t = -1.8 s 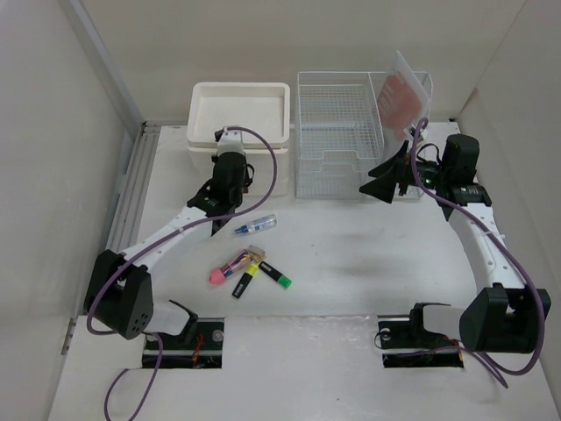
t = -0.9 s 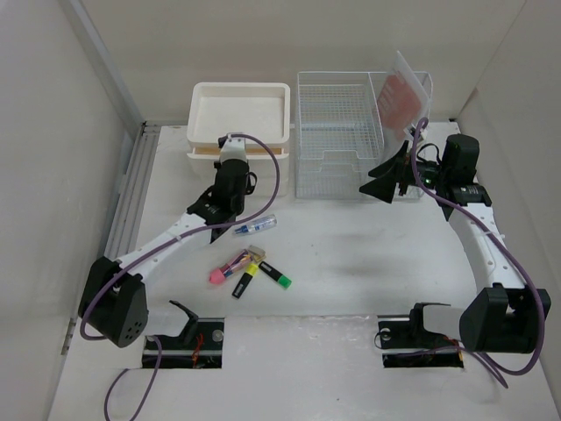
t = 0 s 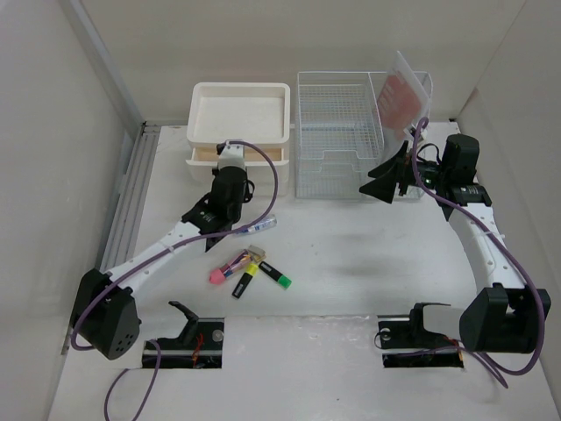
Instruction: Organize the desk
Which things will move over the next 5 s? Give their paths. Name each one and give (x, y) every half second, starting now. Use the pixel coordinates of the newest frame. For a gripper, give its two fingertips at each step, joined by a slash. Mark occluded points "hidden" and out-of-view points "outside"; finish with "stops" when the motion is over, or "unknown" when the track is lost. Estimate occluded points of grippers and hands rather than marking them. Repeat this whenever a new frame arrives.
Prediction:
clear bottle with blue cap: (256, 225) (256, 225) (256, 225) (256, 225) (256, 225) (256, 225) (257, 228) (255, 226) (250, 204) (246, 179) hidden
robot's left gripper: (237, 176)/(241, 176) (222, 184)/(250, 184) (184, 175)/(221, 170) (150, 193)/(186, 177) (135, 201)/(169, 183) (136, 201)/(170, 184) (134, 202)/(167, 186) (134, 201)/(168, 186) (135, 201)/(169, 186) stops
robot's right gripper: (360, 188)/(367, 174) (359, 189)/(366, 175) (313, 227)/(317, 192) (280, 237)/(274, 212) (271, 238)/(267, 219) (263, 231)/(260, 212) (262, 236)/(259, 224) (264, 236)/(262, 227) (262, 207)/(262, 197) (249, 190)/(250, 178) (259, 169)/(261, 157)

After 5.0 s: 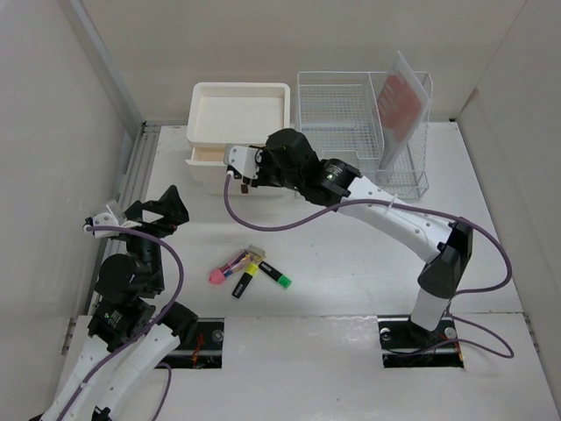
robot's right gripper: (259, 169)/(261, 157) (255, 161)/(256, 150) (258, 149)/(260, 138) (256, 159)/(257, 148) (254, 163)/(256, 144) (245, 167)/(245, 167) (238, 188)/(238, 188) (237, 173)/(237, 173) (241, 165)/(241, 165) (244, 160)/(244, 160) (245, 157)/(245, 157)

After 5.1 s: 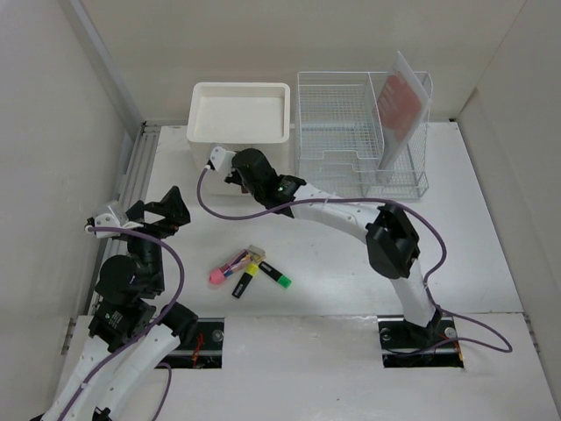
robot's left gripper: (140, 200)/(175, 186) (147, 196)/(182, 183) (210, 191)/(240, 185) (225, 198)/(241, 190) (223, 185)/(239, 179) (224, 181)/(240, 176) (226, 183)/(242, 179) (228, 177)/(243, 174) (232, 174)/(246, 171) (238, 174)/(247, 172) (243, 173)/(245, 173)
robot's right gripper: (246, 163)/(246, 163) (241, 190)/(254, 157) (339, 132)/(368, 109) (344, 155)/(365, 131) (341, 154)/(362, 131) (340, 155)/(361, 132) stops

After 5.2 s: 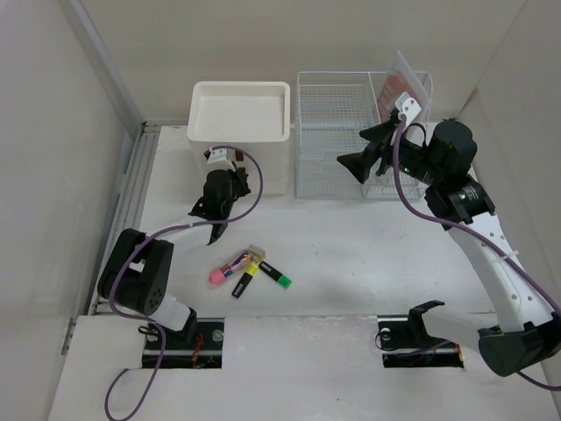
robot's left gripper: (243, 174)/(244, 173) (238, 181)/(240, 181) (236, 191)/(238, 191) (223, 199)/(246, 194) (212, 182)/(241, 177) (159, 188)/(196, 178) (129, 201)/(164, 188) stops
robot's right gripper: (337, 156)/(357, 133) (337, 156)/(357, 134) (337, 157)/(357, 134) (337, 157)/(356, 134) (315, 195)/(320, 166) (264, 264)/(253, 238) (249, 262)/(239, 239) (247, 269)/(239, 250) stops

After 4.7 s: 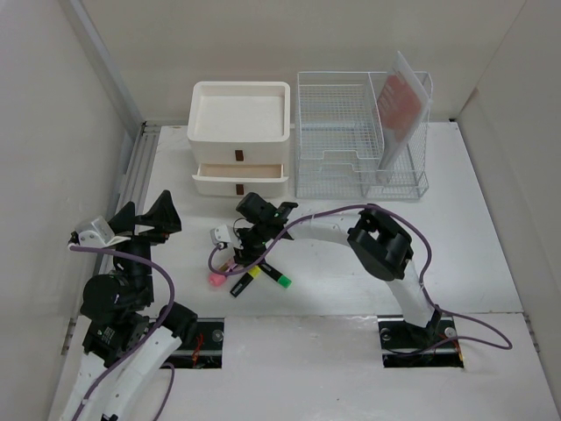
pen tube with pink cap: (229, 268) (233, 254) (235, 247) (236, 239) (235, 218) (241, 176) (251, 158) (251, 163) (254, 168) (257, 172) (255, 175)
robot's right gripper: (244, 267)/(240, 252) (245, 261)/(241, 245) (242, 246)/(239, 229) (246, 245)/(244, 228) (245, 226)/(244, 208) (253, 173)/(258, 154) (256, 166)/(261, 148) (254, 169)/(260, 152) (254, 172)/(260, 155) (253, 173)/(259, 155) (251, 178)/(259, 156)

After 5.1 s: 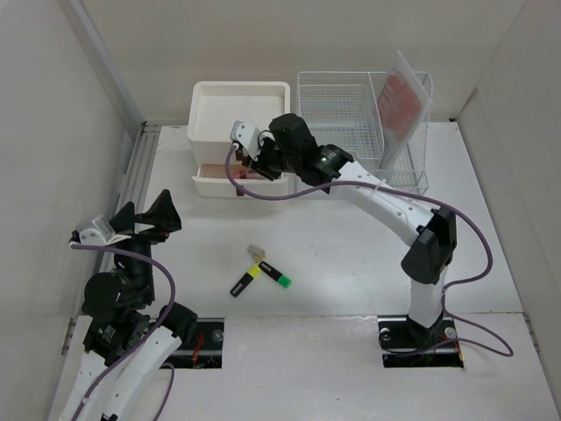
robot's right gripper: (252, 167)/(256, 158) (257, 176)/(257, 174) (256, 176)/(256, 176) (253, 196)/(253, 196) (242, 198)/(242, 198) (247, 192)/(247, 192) (249, 180)/(249, 180) (250, 181)/(250, 181) (250, 173)/(250, 173) (252, 168)/(252, 168) (257, 188)/(257, 188)

